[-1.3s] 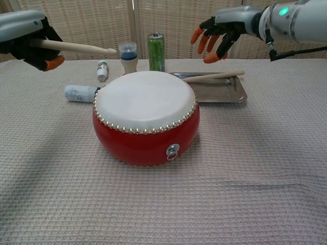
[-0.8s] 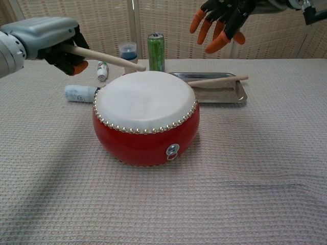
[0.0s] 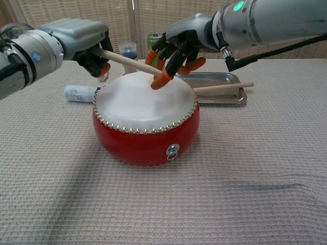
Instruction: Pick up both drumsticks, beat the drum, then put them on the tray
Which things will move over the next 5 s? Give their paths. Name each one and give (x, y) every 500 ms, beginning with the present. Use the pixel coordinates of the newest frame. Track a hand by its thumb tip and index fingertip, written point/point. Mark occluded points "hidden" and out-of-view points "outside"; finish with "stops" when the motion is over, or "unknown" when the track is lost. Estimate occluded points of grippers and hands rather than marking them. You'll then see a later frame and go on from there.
wooden drumstick: (124, 61) (129, 62) (129, 65) (131, 56) (134, 51) (137, 48) (159, 46) (212, 35) (228, 58) (234, 80) (214, 90)
left robot hand: (109, 66)/(106, 60) (113, 67)/(110, 61) (114, 71)/(111, 64) (116, 73)/(110, 68) (118, 78)/(119, 56) (120, 83)/(136, 33) (108, 77)/(122, 27) (82, 71)/(93, 22) (70, 69)/(80, 19) (60, 70)/(69, 20) (54, 72)/(64, 23)
right robot hand: (152, 87)/(147, 65) (129, 81)/(131, 71) (124, 72)/(127, 66) (124, 68)/(127, 63) (126, 66)/(129, 61) (130, 63)/(133, 58) (153, 61)/(156, 57) (207, 52)/(208, 47) (225, 71)/(226, 66) (235, 89)/(235, 85) (223, 98)/(221, 92)

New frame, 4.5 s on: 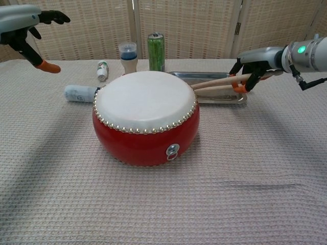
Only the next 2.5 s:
wooden drumstick: (234, 80) (214, 90) (207, 92) (207, 95) stops
left robot hand: (60, 70)/(69, 20) (54, 72)/(64, 23) (52, 72)/(61, 24) (49, 71)/(59, 22) (43, 69)/(52, 20) outside
right robot hand: (235, 89)/(235, 85) (223, 98)/(221, 92) (218, 96)/(215, 84) (223, 94)/(213, 78) (221, 85)/(211, 66) (274, 67)/(258, 39)

